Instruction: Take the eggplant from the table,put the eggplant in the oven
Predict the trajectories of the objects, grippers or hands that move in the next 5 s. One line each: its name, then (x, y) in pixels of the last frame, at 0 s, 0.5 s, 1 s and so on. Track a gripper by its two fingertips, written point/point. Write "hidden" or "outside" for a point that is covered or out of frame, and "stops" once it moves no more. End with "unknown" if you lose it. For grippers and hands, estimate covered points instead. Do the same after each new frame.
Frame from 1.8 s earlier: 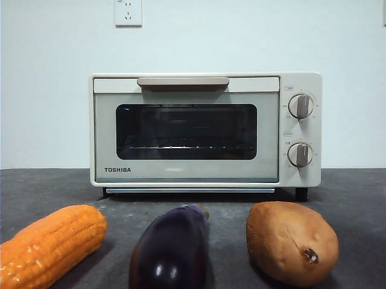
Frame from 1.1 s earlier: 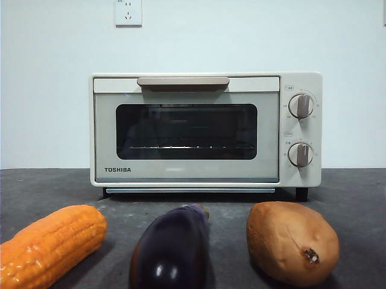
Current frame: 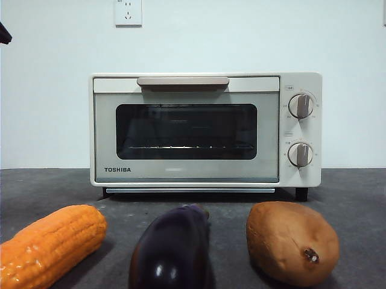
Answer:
purple eggplant: (172, 250) (172, 250) (172, 250) (172, 250) (185, 243) (231, 137) hidden hidden hidden hidden hidden
oven door with glass window: (186, 129) (186, 129) (186, 129) (186, 129) (186, 129) (186, 129) (186, 129) (186, 129) (186, 129) (184, 134) (182, 176)
left gripper: (8, 43)/(11, 38) (11, 39)/(14, 33) (12, 37)/(16, 31) (12, 37)/(16, 31) (12, 37)/(16, 31) (34, 31)/(38, 26) (115, 31)/(119, 26) (173, 68)/(178, 66) (180, 78)/(185, 76) (174, 86)/(180, 84) (151, 38)/(157, 34)
right gripper: outside (318, 19)/(323, 19) (223, 58)/(265, 76) (148, 182)/(217, 192) (140, 229)/(198, 222) (142, 222)/(188, 209) outside outside outside outside outside

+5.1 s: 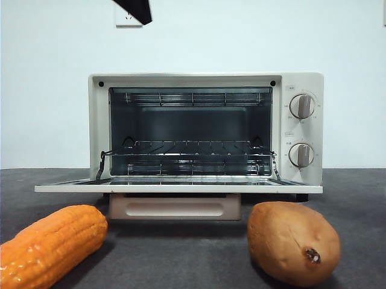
purple eggplant: hidden (349, 5) (254, 57) (205, 118) (209, 137) (209, 138) (209, 138) (209, 138) (209, 138) (210, 131) (209, 128)
oven door with glass window: (182, 187) (182, 192) (182, 194) (182, 194) (182, 194) (182, 194) (182, 194) (182, 193) (182, 191) (183, 167) (186, 129)
left gripper: (145, 25)/(151, 21) (71, 59)/(78, 54) (18, 98)/(24, 92) (3, 107)/(9, 101) (3, 104)/(9, 98) (4, 103)/(11, 97) (20, 162)/(26, 156) (42, 207)/(47, 201) (55, 220)/(61, 211) (71, 191)/(76, 184) (102, 110)/(105, 106)
right gripper: outside outside (176, 83)/(173, 90) (188, 117)/(185, 124) (194, 138)/(190, 146) (180, 134)/(170, 142) (186, 16)/(171, 26) outside outside outside outside

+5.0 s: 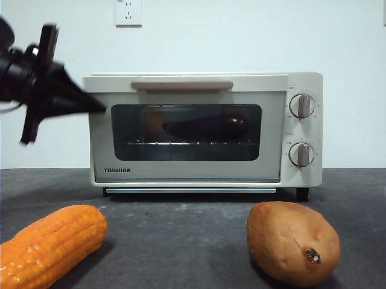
left gripper: (103, 112)/(106, 108) (83, 65)/(87, 61) (54, 26)/(58, 20) (23, 92)/(27, 86) (17, 104)/(21, 98) outside outside outside outside outside outside
right gripper: outside outside (338, 49)/(344, 53) (357, 61)/(360, 67) (362, 79)/(366, 86) (364, 87)/(368, 93) (364, 87)/(368, 93) (364, 87)/(368, 93) (364, 87)/(368, 93) (364, 87)/(368, 93) outside

